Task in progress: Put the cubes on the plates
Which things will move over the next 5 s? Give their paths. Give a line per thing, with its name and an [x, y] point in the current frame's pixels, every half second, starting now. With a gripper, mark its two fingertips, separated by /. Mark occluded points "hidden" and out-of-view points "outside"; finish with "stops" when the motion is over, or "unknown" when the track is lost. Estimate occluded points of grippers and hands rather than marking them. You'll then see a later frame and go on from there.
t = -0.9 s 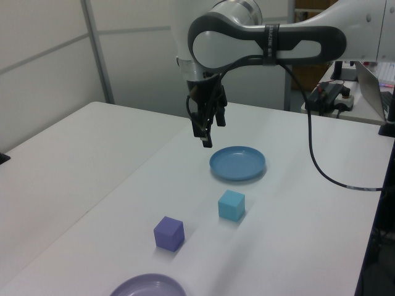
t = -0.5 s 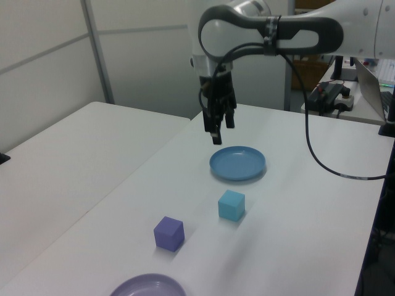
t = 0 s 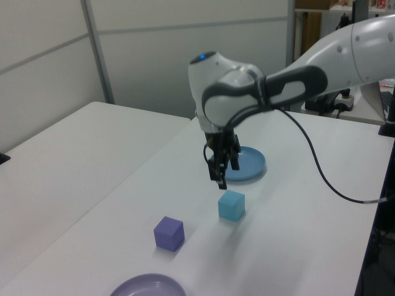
light blue cube: [231, 206] [231, 206] [232, 205] [229, 186] [231, 155] [237, 153] [239, 163] stops
gripper: [236, 170]/[224, 188] [242, 187]/[231, 205] [242, 192]/[230, 211] [240, 197]/[232, 211] [239, 138]/[231, 148] [248, 155]/[240, 165] [247, 147]/[236, 161] [212, 152]/[198, 168] [181, 184]/[164, 203] [180, 217]/[163, 240] [182, 228]/[167, 247]

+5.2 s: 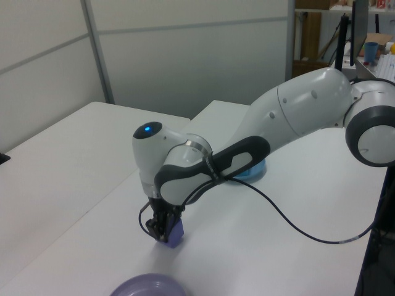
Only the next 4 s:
purple cube: [169, 231] [156, 227] [153, 284] [159, 294] stops
gripper: [178, 227]/[165, 242] [165, 224]/[152, 239] [159, 276]/outside [162, 283]/outside [160, 248]/[137, 279] [186, 177]/[165, 204] [221, 123]/[199, 141] [229, 127]/[208, 144] [233, 130]/[213, 147]

